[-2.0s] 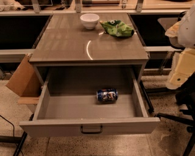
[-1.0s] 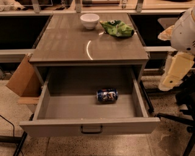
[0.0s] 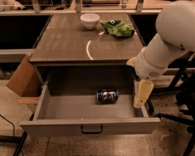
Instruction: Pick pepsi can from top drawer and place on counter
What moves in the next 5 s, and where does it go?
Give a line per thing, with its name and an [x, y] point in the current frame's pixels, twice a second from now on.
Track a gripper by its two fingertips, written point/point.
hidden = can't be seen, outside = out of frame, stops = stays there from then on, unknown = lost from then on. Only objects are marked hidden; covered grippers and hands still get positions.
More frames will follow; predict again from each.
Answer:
blue pepsi can: [107, 95] [107, 95] [107, 95] [107, 95] [107, 95] [107, 95] [107, 96] [108, 100] [111, 97] [118, 92] [128, 82]
robot gripper with yellow fingers: [137, 106]/[127, 63] [131, 111]/[120, 71] [127, 109]/[116, 73] [122, 107]/[113, 74] [118, 106]/[110, 76] [113, 107]/[107, 80] [108, 108]/[104, 83] [106, 106]/[104, 92] [109, 103]/[107, 91] [116, 98]/[113, 85] [126, 88]/[124, 74]

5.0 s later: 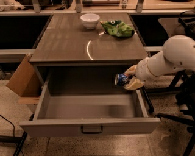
blue pepsi can: [128, 82] [128, 78] [127, 68] [124, 56] [119, 45] [109, 39] [101, 38] [101, 40] stops
robot gripper with yellow fingers: [126, 88]/[124, 74] [126, 84]/[124, 71] [125, 74]/[124, 60] [122, 62]/[121, 49] [116, 51]/[116, 38] [106, 45]/[106, 32] [99, 44]/[99, 31] [97, 45]/[98, 33] [98, 45]/[99, 34] [98, 50]/[104, 27] [100, 51]/[108, 22]

